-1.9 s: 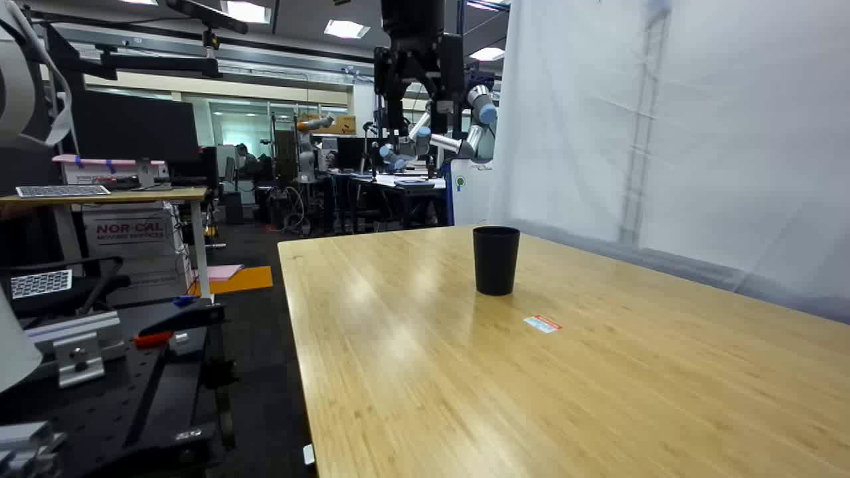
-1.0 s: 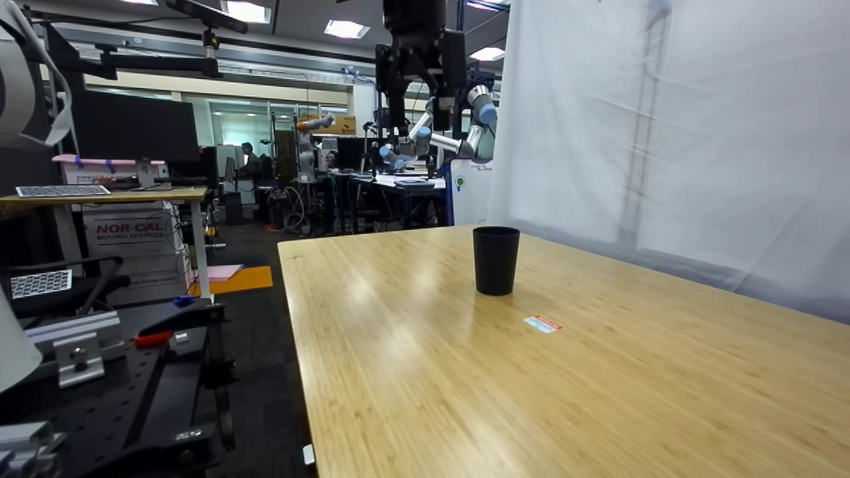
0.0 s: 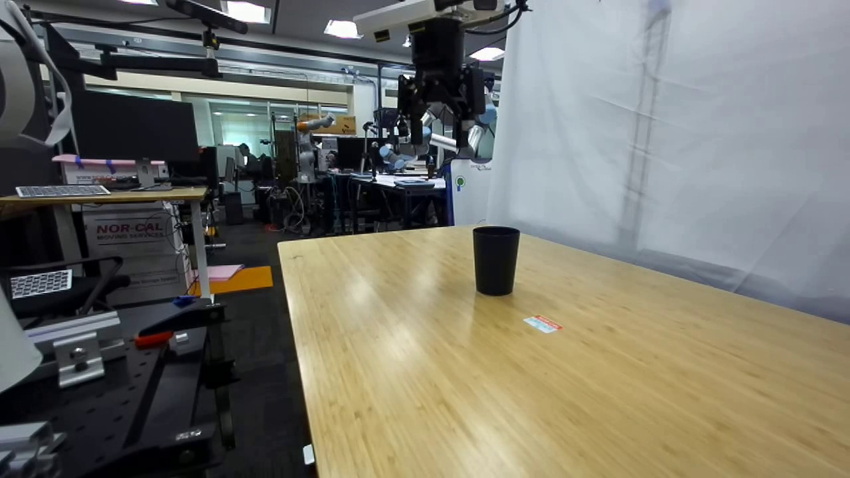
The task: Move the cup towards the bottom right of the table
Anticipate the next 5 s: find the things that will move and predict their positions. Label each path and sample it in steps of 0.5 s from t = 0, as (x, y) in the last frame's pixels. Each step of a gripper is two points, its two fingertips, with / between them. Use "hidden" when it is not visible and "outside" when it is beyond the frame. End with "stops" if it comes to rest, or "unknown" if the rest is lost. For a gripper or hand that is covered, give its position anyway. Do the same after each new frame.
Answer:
gripper: (461, 146)/(418, 144) (485, 161)/(441, 159) (495, 155)/(455, 153) (511, 193)/(475, 188) (510, 209)/(478, 202) (501, 224)/(471, 216) (498, 229)/(469, 220) (493, 239)/(465, 230) (485, 244)/(468, 237) (477, 242)/(475, 241) (480, 239)/(479, 238)

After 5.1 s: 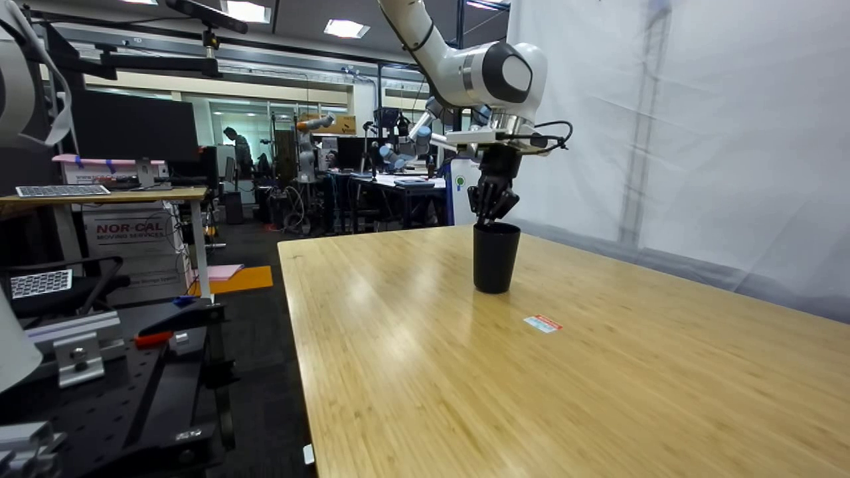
black cup: (495, 256) (496, 209) (498, 166) (494, 161) (486, 178) (477, 196) (477, 224) (476, 241) (471, 255) (478, 280) (477, 295)
gripper: (481, 238)/(480, 237) (484, 196)/(483, 196) (486, 145)/(485, 146) (477, 129)/(475, 129) (469, 136)/(468, 136) (464, 169)/(463, 169) (465, 195)/(464, 195) (463, 211)/(462, 211) (460, 224)/(460, 223) (466, 249)/(466, 248) (465, 262)/(464, 262)

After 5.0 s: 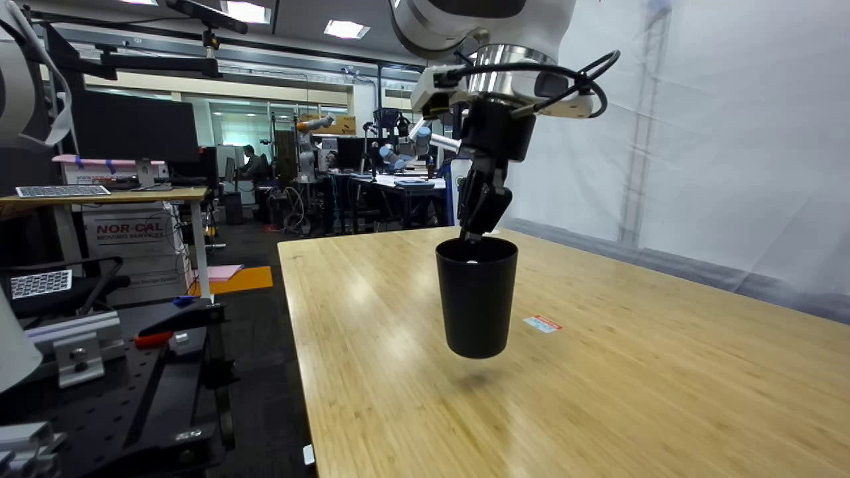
black cup: (477, 295) (472, 309) (467, 318) (467, 322) (466, 330) stops
gripper: (465, 262)/(464, 262) (460, 274)/(460, 273) (457, 283)/(456, 282) (456, 286)/(456, 285) (457, 294)/(456, 293) (465, 298)/(455, 283) (483, 270)/(462, 251) (483, 223)/(462, 214) (485, 168)/(460, 166) (475, 164)/(449, 162) (474, 165)/(448, 164)

